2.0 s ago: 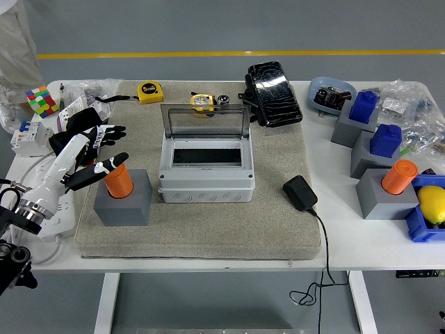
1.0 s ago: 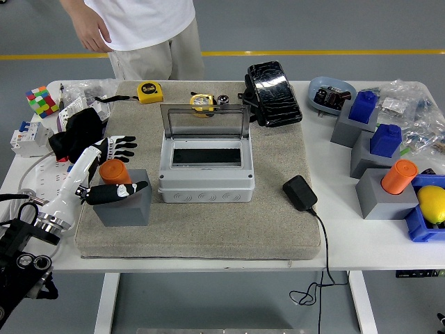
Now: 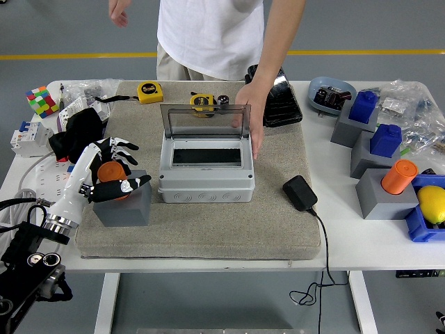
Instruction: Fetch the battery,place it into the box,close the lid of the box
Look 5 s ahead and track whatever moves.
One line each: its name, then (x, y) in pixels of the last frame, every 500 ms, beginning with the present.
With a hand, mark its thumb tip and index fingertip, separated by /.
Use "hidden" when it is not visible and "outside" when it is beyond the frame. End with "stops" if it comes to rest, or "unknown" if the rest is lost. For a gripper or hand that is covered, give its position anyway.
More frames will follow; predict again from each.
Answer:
orange cylindrical battery: (115, 180) (115, 182) (122, 176) (131, 138) (189, 144) (191, 145) (203, 146) (215, 149) (228, 155) (232, 157) (232, 157)
left robot hand: (149, 177)/(137, 148) (154, 173)/(137, 157) (161, 164)/(135, 167) (180, 141)/(149, 134) (221, 161)/(211, 139) (215, 160)/(215, 144) (232, 158)/(233, 140) (244, 159)/(245, 138) (263, 159)/(257, 133) (261, 152)/(252, 126) (253, 156)/(234, 139)
human hand on the left: (113, 17)/(124, 25) (126, 6)/(131, 10) (127, 17)/(131, 23) (131, 19)/(135, 26) (131, 22)/(134, 28) stops

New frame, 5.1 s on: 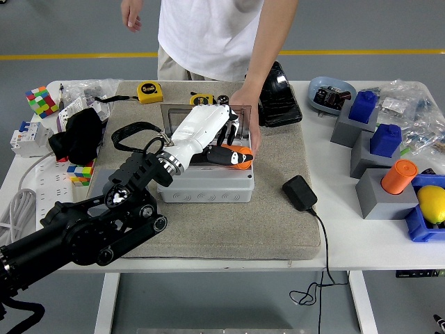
left robot hand: (252, 157)/(230, 143) (253, 159)/(228, 144) (258, 161)/(233, 145) (261, 161)/(237, 145) (253, 161)/(230, 146) (248, 161)/(224, 146) (251, 158)/(228, 141) (256, 153)/(238, 135) (239, 169)/(229, 143) (242, 185)/(234, 157) (254, 185)/(245, 158)
right robot hand: (435, 316)/(439, 333) (435, 315)/(438, 333) (432, 312)/(433, 329) (431, 312)/(432, 329) (431, 311)/(432, 327) (432, 310)/(432, 326) (433, 310)/(434, 326) (434, 310)/(436, 326) stops
human hand on the left: (131, 25)/(134, 31) (131, 25)/(134, 31) (131, 26)/(134, 31) (131, 26)/(134, 31) (131, 26)/(134, 32) (130, 26)/(134, 32) (130, 27)/(134, 33) (130, 28)/(134, 34) (162, 25)/(169, 38) (243, 94)/(250, 100) (207, 104)/(202, 122)

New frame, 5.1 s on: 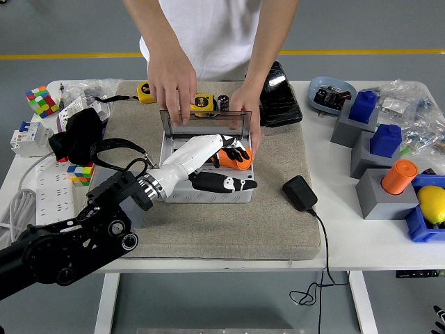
orange cylindrical battery: (232, 157) (232, 154) (231, 153) (233, 152) (220, 155) (208, 157) stops
transparent box lid: (206, 125) (206, 121) (206, 121) (206, 121) (206, 121) (206, 123) (206, 125) (206, 125) (206, 126) (206, 131) (206, 141)
left robot hand: (256, 184)/(248, 158) (269, 178)/(262, 151) (272, 177)/(266, 150) (274, 177)/(269, 150) (278, 170)/(274, 141) (274, 169)/(269, 141) (262, 151)/(258, 118) (244, 135)/(239, 101) (231, 135)/(224, 105) (230, 145)/(221, 119) (231, 161)/(223, 135)
human hand on the left: (193, 102)/(186, 123) (203, 94)/(195, 113) (207, 93)/(200, 111) (207, 93)/(200, 111) (208, 93)/(200, 111) (208, 95)/(202, 110) (197, 79)/(191, 91) (172, 66)/(164, 77) (152, 64)/(145, 74) (145, 59)/(137, 68) (116, 38)/(108, 44)

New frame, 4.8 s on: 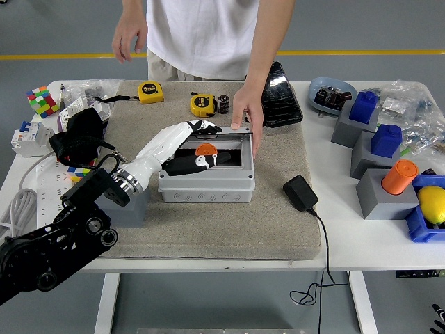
transparent box lid: (206, 135) (207, 149) stops
left robot hand: (229, 156)/(221, 129) (234, 168)/(226, 144) (230, 148)/(225, 121) (183, 97)/(177, 76) (142, 73)/(136, 56) (131, 73)/(124, 55) (110, 61)/(104, 43) (103, 58)/(97, 39) (90, 50)/(83, 31) (89, 50)/(81, 30) (89, 48)/(80, 28)
human hand on the left: (138, 52)/(129, 60) (83, 17)/(77, 21) outside outside outside outside outside outside outside outside outside
human hand on the right: (235, 127)/(254, 157) (234, 127)/(254, 151) (207, 92)/(225, 99) outside outside outside outside outside outside outside outside

